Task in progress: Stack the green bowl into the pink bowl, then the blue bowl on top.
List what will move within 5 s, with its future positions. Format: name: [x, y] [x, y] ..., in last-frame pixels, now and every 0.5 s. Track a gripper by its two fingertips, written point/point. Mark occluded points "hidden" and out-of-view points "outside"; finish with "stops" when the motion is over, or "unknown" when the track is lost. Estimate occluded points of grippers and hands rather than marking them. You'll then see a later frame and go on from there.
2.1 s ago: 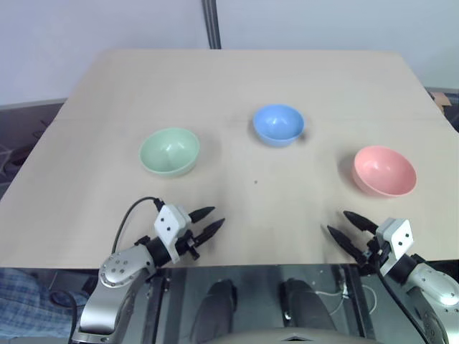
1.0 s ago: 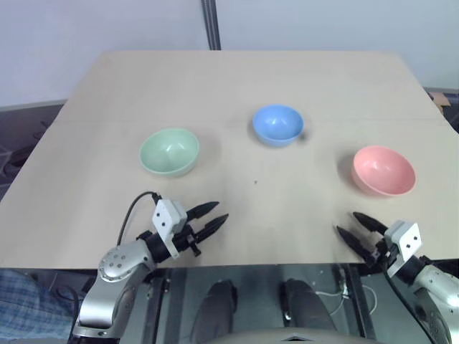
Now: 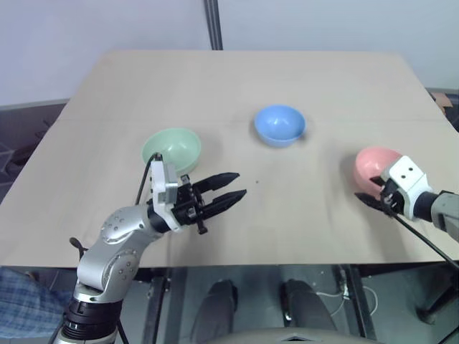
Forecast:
pink bowl: [384, 171] [366, 172] [310, 175] [281, 180] stops
green bowl: [170, 152] [170, 152] [170, 152] [170, 152] [170, 152] [171, 152] [174, 153] [171, 152] [169, 152] [165, 149] [176, 143]
left gripper: [240, 174]/[247, 190] [240, 173]/[247, 189] [237, 175]/[244, 191] [227, 171]/[235, 185] [215, 161]/[224, 173] [193, 155]/[204, 165] [179, 153]/[191, 163] [186, 152]/[198, 161] [188, 162]/[198, 171] [184, 161]/[192, 164] [192, 157]/[201, 161]
right gripper: [369, 178]/[354, 193] [351, 186]/[341, 192] [300, 195]/[293, 201] [283, 180]/[274, 198] [299, 146]/[283, 183] [355, 148]/[333, 176] [364, 150]/[340, 178] [365, 152]/[341, 179] [363, 152]/[340, 181] [361, 153]/[341, 189] [357, 161]/[341, 204]

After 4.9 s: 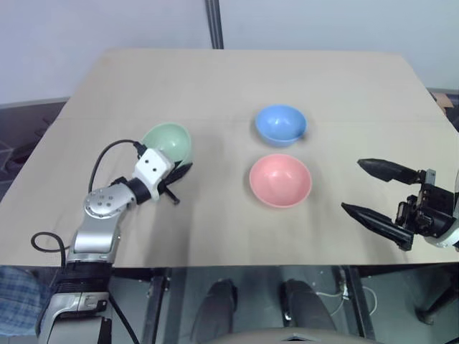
green bowl: [166, 148] [219, 121] [260, 160] [285, 162] [280, 177] [280, 177] [280, 175] [279, 169] [278, 181] stops
blue bowl: [279, 125] [279, 125] [279, 125] [279, 125] [279, 125] [279, 125] [279, 125] [280, 122] [292, 118] [292, 116] [289, 143]
left gripper: [184, 160]/[193, 163] [224, 144]/[232, 154] [253, 190]/[253, 197] [276, 193]/[273, 198] [284, 158]/[273, 186] [216, 117]/[219, 133] [200, 141]/[207, 154] [200, 141]/[207, 155] [202, 140]/[209, 154] [210, 140]/[215, 157] [217, 140]/[219, 159]
right gripper: [357, 161]/[341, 204] [358, 161]/[342, 205] [359, 160]/[342, 204] [359, 160]/[342, 203] [360, 159]/[342, 202] [336, 123]/[313, 151] [291, 120]/[278, 147] [280, 132]/[274, 148] [283, 135]/[278, 143] [286, 138]/[280, 148] [288, 166]/[284, 178]

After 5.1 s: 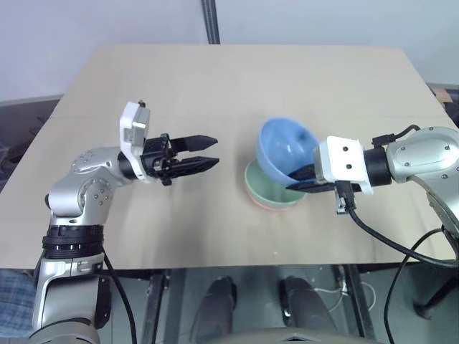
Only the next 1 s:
blue bowl: [288, 153] [281, 175] [279, 173]
left gripper: [218, 140]/[219, 160] [214, 141]/[222, 156] [205, 170]/[214, 186]
right gripper: [288, 175]/[285, 188] [303, 144]/[296, 178] [373, 191]/[361, 216]

